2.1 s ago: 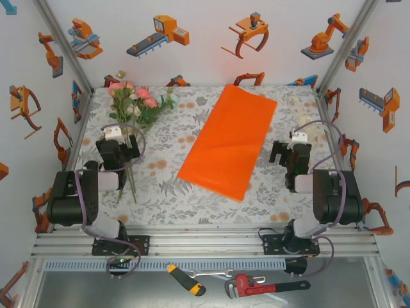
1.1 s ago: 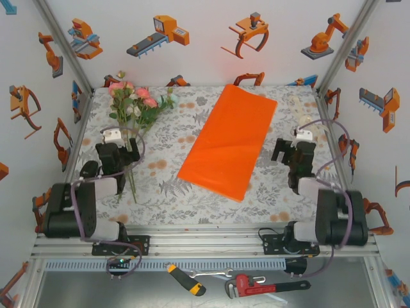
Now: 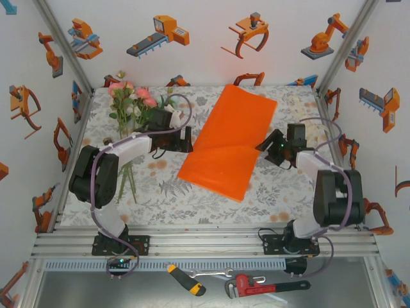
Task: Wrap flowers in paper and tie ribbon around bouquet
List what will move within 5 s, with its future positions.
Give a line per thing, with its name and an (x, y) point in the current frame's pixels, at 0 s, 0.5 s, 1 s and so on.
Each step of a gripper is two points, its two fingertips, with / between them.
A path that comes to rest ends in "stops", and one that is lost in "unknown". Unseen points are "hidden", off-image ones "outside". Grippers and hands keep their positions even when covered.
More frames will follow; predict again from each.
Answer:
orange wrapping paper: (229, 142) (228, 142) (228, 142) (230, 141) (234, 141) (238, 144) (249, 148) (243, 146) (231, 145) (227, 148) (226, 150)
robot's left gripper: (177, 138)/(192, 140) (185, 147)/(199, 150) (191, 147)/(204, 150) (197, 138)/(212, 146) (240, 163)/(253, 184) (235, 141)/(235, 141) (224, 130)/(224, 130) (193, 130)/(193, 130) (157, 141)/(161, 139) (154, 129)/(163, 125) (193, 152)/(194, 152)
robot's right gripper: (265, 142)/(273, 150) (263, 135)/(268, 141) (256, 128)/(259, 135) (259, 134)/(259, 134) (259, 135)/(259, 135) (267, 123)/(272, 131) (269, 149)/(269, 149) (266, 160)/(266, 160) (269, 165)/(269, 165) (279, 151)/(280, 151) (280, 161)/(280, 161)

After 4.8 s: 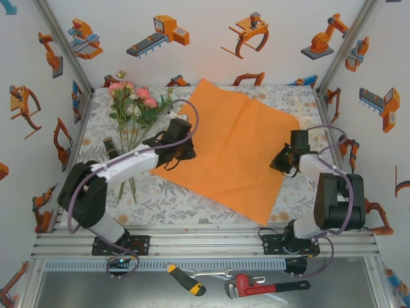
pink rose stem with bud: (126, 128) (126, 128) (126, 128) (126, 128) (126, 128) (127, 128) (150, 101) (204, 105) (218, 116) (218, 121) (217, 124)
robot's left gripper: (191, 143)/(192, 143) (192, 148)/(192, 148) (183, 135)/(184, 135) (171, 128)/(180, 127) (125, 133)/(135, 131) (127, 130)/(129, 130) (140, 107)/(140, 107) (214, 107)/(214, 107) (218, 119)/(218, 119) (207, 119)/(214, 118) (131, 106)/(139, 106)
robot's right gripper: (279, 159)/(279, 159) (279, 164)/(279, 164) (273, 168)/(273, 168) (279, 153)/(281, 156) (228, 156)/(235, 158) (223, 160)/(229, 161) (228, 152)/(235, 154) (248, 146)/(263, 152) (251, 154)/(268, 160) (251, 155)/(268, 162) (246, 154)/(263, 161)

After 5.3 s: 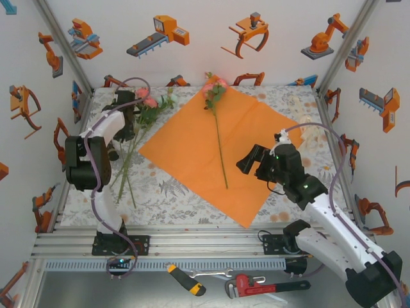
peach rose stem: (123, 145) (125, 144) (149, 127) (191, 110) (210, 121) (205, 127) (203, 130) stops
coral pink rose stem: (136, 139) (136, 139) (136, 139) (136, 139) (136, 139) (136, 139) (136, 139) (136, 139) (140, 138) (144, 136) (145, 136)
robot's left gripper: (117, 130)/(125, 130) (120, 139)/(123, 139) (124, 118)/(124, 118) (202, 107)/(202, 107) (207, 120)/(207, 120) (199, 116)/(203, 114) (133, 98)/(139, 98) (131, 127)/(137, 127) (135, 128)/(141, 127) (139, 126)/(145, 125) (141, 125)/(147, 124)

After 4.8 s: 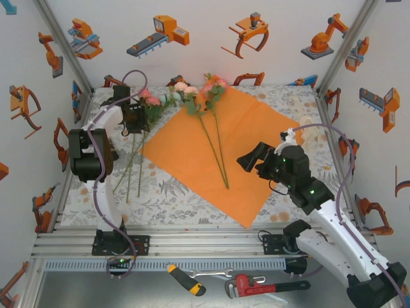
coral pink rose stem: (145, 136) (144, 135) (164, 129) (219, 122) (237, 121) (232, 125) stops
white rose stem: (132, 143) (132, 143) (132, 143) (132, 143) (132, 143) (132, 143) (132, 143) (132, 143) (138, 138) (169, 111) (211, 107)
robot's left gripper: (140, 124)/(148, 122) (143, 126)/(144, 126) (139, 107)/(140, 106) (221, 99)/(221, 99) (229, 111)/(230, 111) (223, 112)/(229, 111) (162, 85)/(171, 85) (121, 124)/(129, 122) (130, 132)/(132, 132) (132, 102)/(132, 102) (223, 88)/(223, 88)
robot's right gripper: (247, 150)/(262, 157) (247, 150)/(262, 157) (247, 150)/(262, 157) (248, 152)/(263, 158) (256, 156)/(271, 163) (257, 157)/(272, 164) (253, 154)/(268, 161) stops

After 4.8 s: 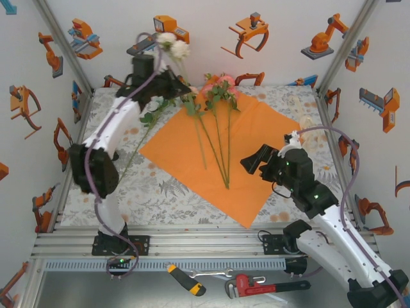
white rose stem: (188, 95) (246, 126) (234, 126) (238, 130) (242, 133) stops
pale blue rose stem: (146, 135) (146, 135) (146, 135) (146, 135) (146, 135) (146, 135) (146, 135) (167, 130) (187, 125) (208, 119) (210, 120)
robot's left gripper: (185, 81)/(185, 81) (248, 114)/(248, 114) (237, 115)/(239, 115) (232, 111)/(237, 111) (141, 90)/(147, 90) (141, 129)/(149, 130) (143, 133)/(146, 134) (153, 105)/(153, 105) (208, 105)/(208, 105) (206, 116)/(208, 116) (204, 115)/(209, 113)
robot's right gripper: (251, 152)/(266, 158) (258, 158)/(274, 164) (259, 159)/(274, 165) (259, 160)/(275, 167) (249, 154)/(264, 161) (251, 153)/(265, 160) (255, 158)/(270, 165) (254, 154)/(267, 160) (255, 158)/(269, 164) (257, 160)/(272, 167) (257, 159)/(272, 166)

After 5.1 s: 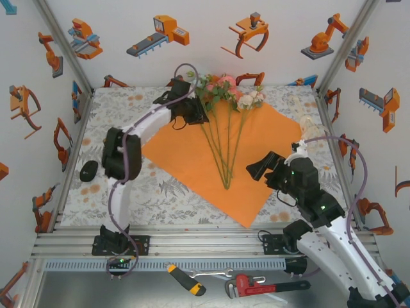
orange wrapping paper: (223, 148) (223, 148) (223, 148) (223, 145) (223, 144) (221, 142) (218, 140) (218, 141) (218, 144) (218, 147) (218, 148)
pink rose stem with bud: (217, 126) (217, 126) (217, 126) (217, 126) (217, 126) (215, 126) (212, 127) (211, 127) (211, 129) stops
coral pink rose stem: (229, 126) (229, 126) (229, 126) (229, 126) (229, 126) (228, 127) (225, 127) (224, 128) (224, 130) stops
white rose stem: (242, 133) (242, 133) (242, 133) (242, 133) (242, 133) (240, 133) (237, 133) (236, 134) (235, 136) stops
pale blue rose stem: (210, 121) (210, 121) (210, 121) (210, 121) (210, 121) (208, 121) (205, 122) (204, 123) (203, 124) stops
robot's left gripper: (201, 113)/(207, 112) (191, 139)/(202, 141) (194, 152)/(207, 161) (192, 158)/(205, 174) (217, 179)/(225, 199) (225, 185)/(225, 185) (212, 179)/(212, 179) (209, 180)/(209, 180) (206, 177)/(207, 178) (202, 172)/(209, 178) (193, 166)/(202, 172)
robot's right gripper: (257, 158)/(272, 166) (260, 172)/(275, 184) (255, 188)/(269, 199) (249, 178)/(256, 190) (251, 180)/(254, 185) (249, 165)/(260, 175) (241, 174)/(257, 168) (234, 173)/(235, 172) (234, 172)/(241, 169) (237, 178)/(247, 176) (236, 173)/(249, 171)

